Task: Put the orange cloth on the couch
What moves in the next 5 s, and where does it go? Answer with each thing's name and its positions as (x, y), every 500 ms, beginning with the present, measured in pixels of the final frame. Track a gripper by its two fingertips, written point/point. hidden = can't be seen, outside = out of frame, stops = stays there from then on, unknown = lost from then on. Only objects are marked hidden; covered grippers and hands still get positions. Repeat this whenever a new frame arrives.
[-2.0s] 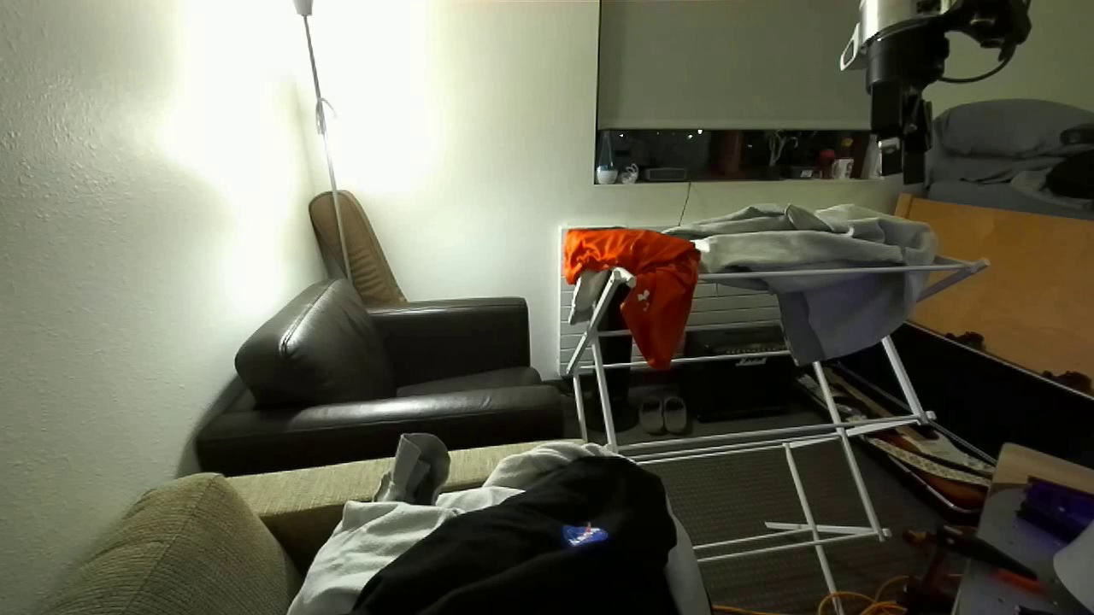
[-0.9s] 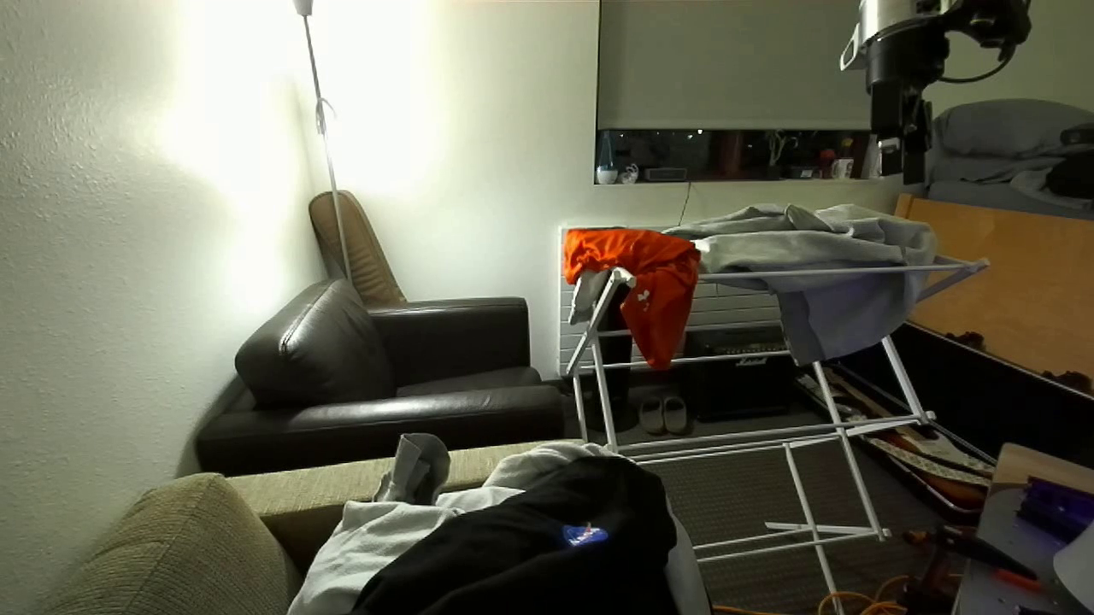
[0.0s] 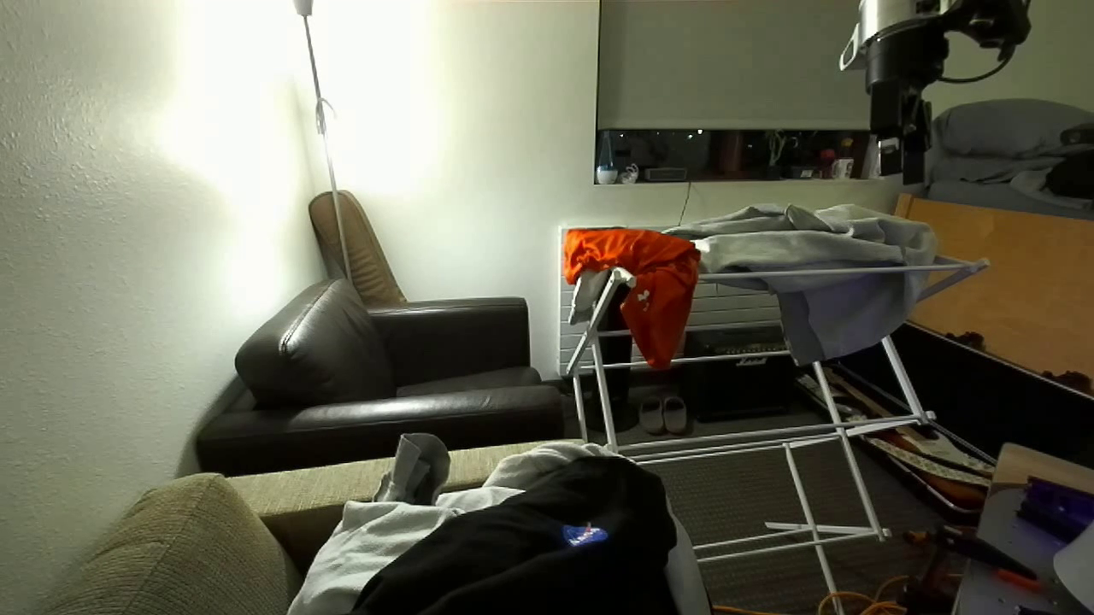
gripper: (914, 184)/(892, 177) (892, 187)/(870, 181) (848, 184)/(828, 181) (801, 174)/(786, 172) (753, 186)/(740, 190) (715, 191)/(702, 197) (693, 202)/(679, 209) (682, 207)/(670, 217) (677, 215)/(666, 226) (669, 220)/(661, 231) (667, 226)/(660, 238)

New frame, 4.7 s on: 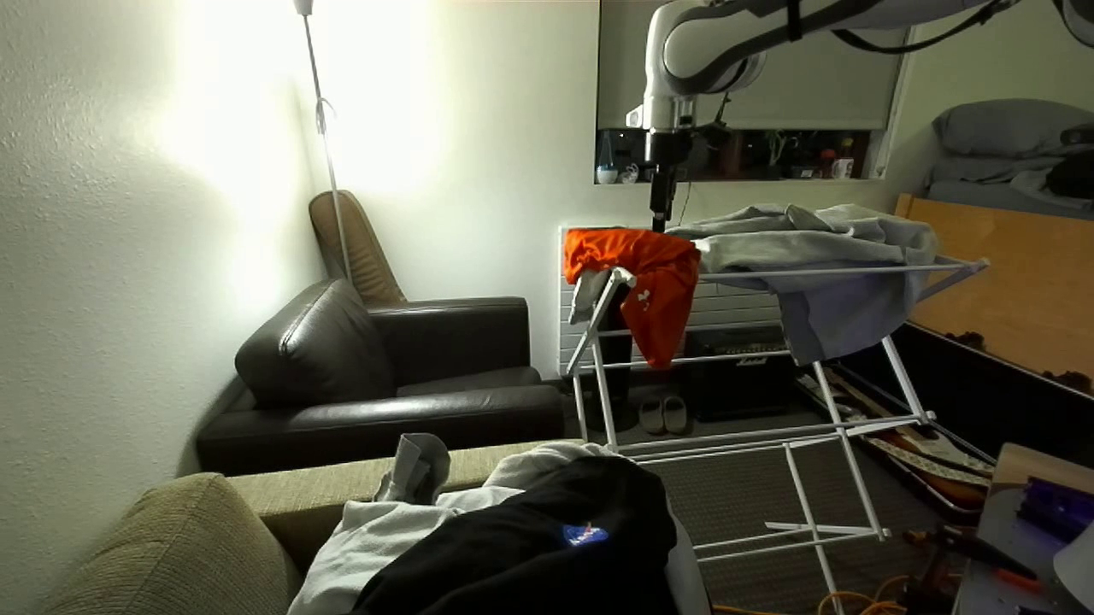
orange cloth: (641, 282) (641, 282) (644, 282) (647, 280) (655, 277) (677, 268) (699, 260) (702, 272) (704, 284) (706, 289) (707, 302)
gripper: (665, 221)/(658, 232) (673, 232)/(665, 243) (676, 240)/(669, 249) (674, 248)/(671, 251) (688, 250)/(688, 250) (717, 227)/(717, 227) (740, 212)/(739, 213) (737, 217)/(737, 218) (730, 219)/(730, 220) (731, 225)/(731, 225) (730, 231)/(731, 232)

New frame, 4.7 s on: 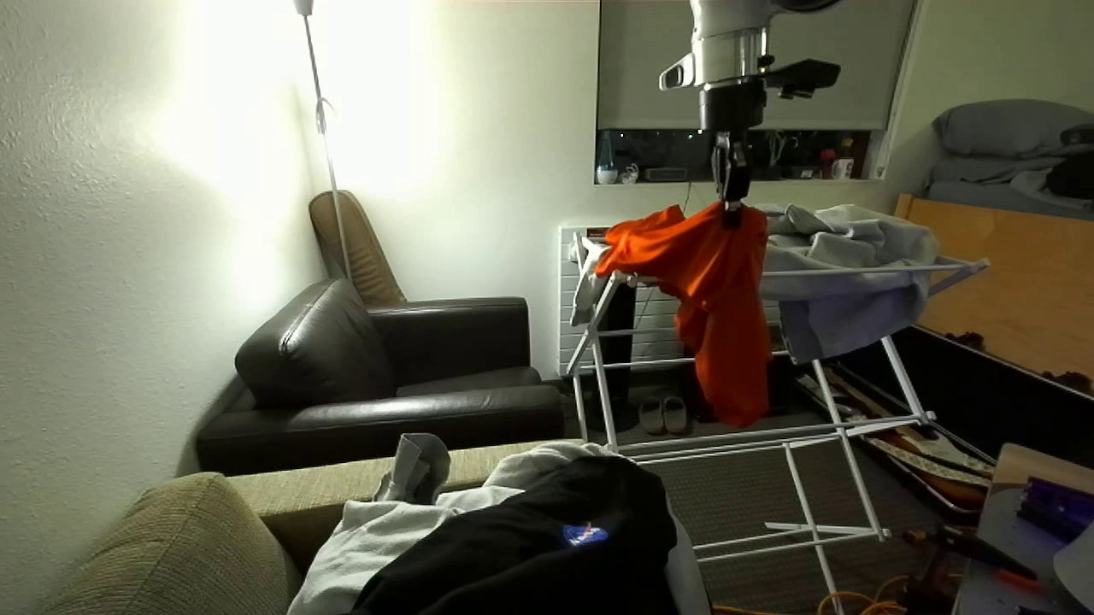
orange cloth: (706, 292) (707, 307) (709, 321) (716, 366) (709, 399) (683, 363) (690, 368) (696, 380) (706, 385) (706, 390) (653, 399)
grey sweatpants: (805, 272) (804, 278) (803, 284) (799, 289) stops
gripper: (731, 226)/(731, 227) (729, 234)/(730, 235) (732, 249)/(732, 250) (736, 261)/(737, 262) (738, 260)/(739, 260) (724, 246)/(726, 247) (717, 237)/(719, 238) (717, 238)/(718, 238) (717, 238)/(718, 238) (716, 240)/(718, 241) (689, 258)/(691, 259)

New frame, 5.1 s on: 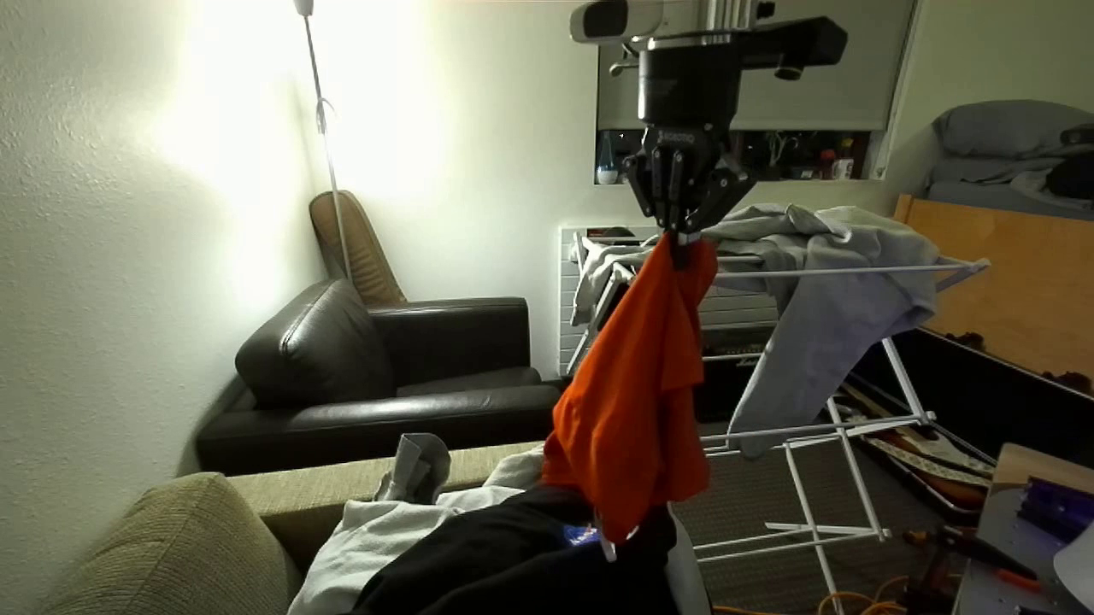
orange cloth: (632, 401) (594, 454) (546, 478) (506, 493) (468, 506) (457, 510) (466, 550) (472, 577) stops
gripper: (675, 266)/(677, 266) (605, 287)/(607, 288) (530, 310)/(533, 311) (471, 326)/(473, 327) (446, 358)/(448, 359) (443, 363)/(445, 364) (441, 361)/(448, 366) (454, 322)/(494, 351) (497, 267)/(566, 311) (561, 277)/(629, 325) (635, 299)/(693, 350)

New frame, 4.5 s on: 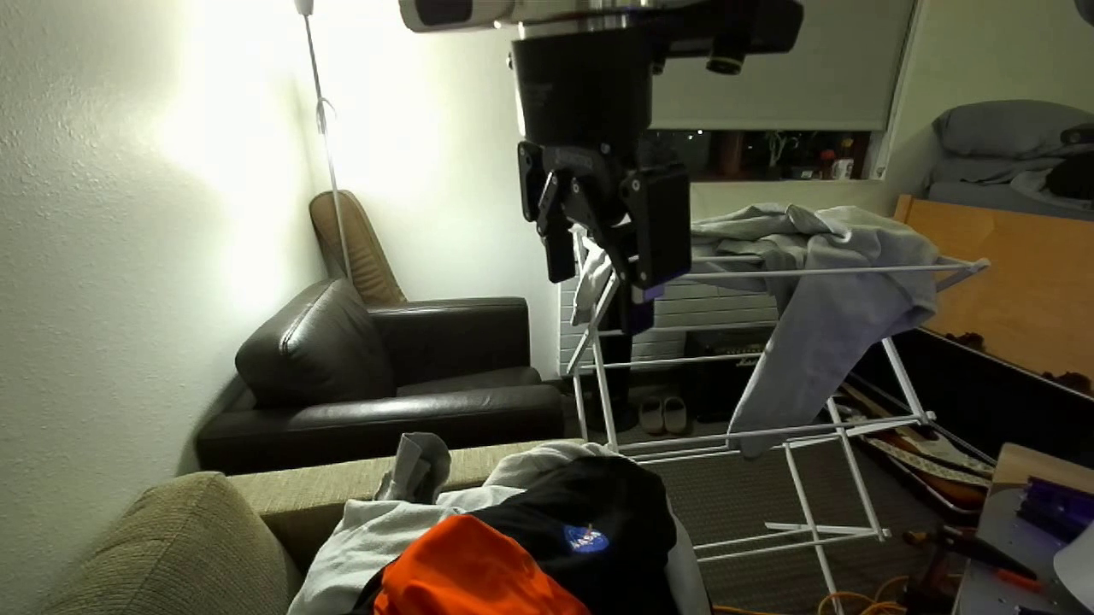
gripper: (567, 279)/(634, 327) (639, 300)/(696, 351) (701, 307)/(749, 362) (745, 293)/(779, 344) (759, 270)/(777, 312) (756, 256)/(760, 291) (755, 242)/(748, 270) (773, 225)/(755, 241) (792, 220)/(767, 232) (795, 218)/(770, 230) (759, 197)/(755, 215)

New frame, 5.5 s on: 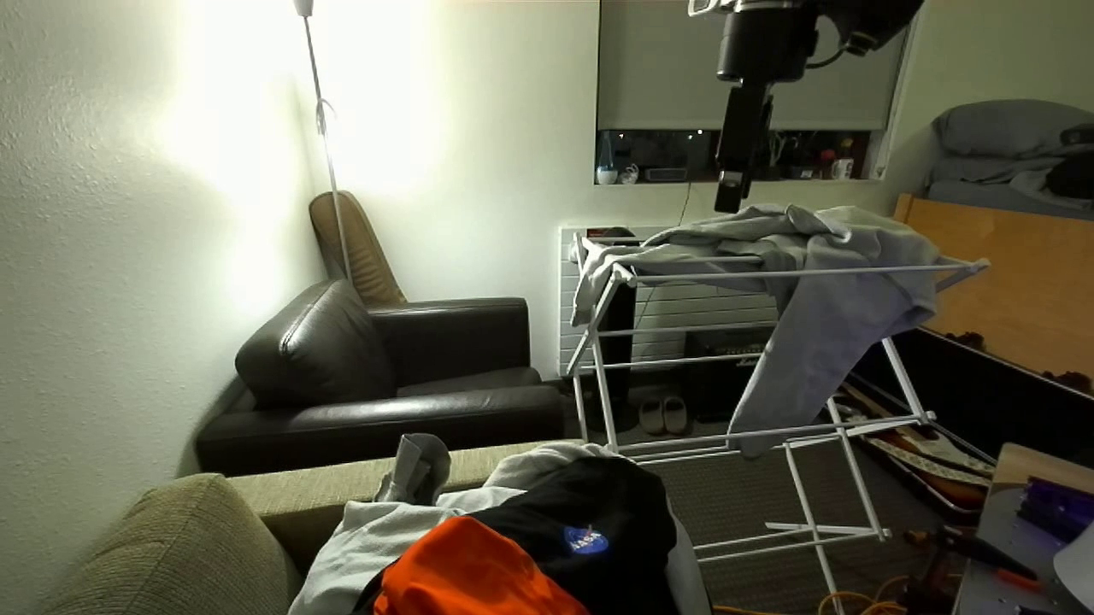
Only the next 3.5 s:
gripper: (738, 198)/(727, 212) (740, 199)/(723, 210) (740, 199)/(723, 210) (739, 197)/(716, 207) (740, 185)/(704, 188) (745, 181)/(713, 190) (755, 184)/(729, 195) (761, 186)/(735, 198)

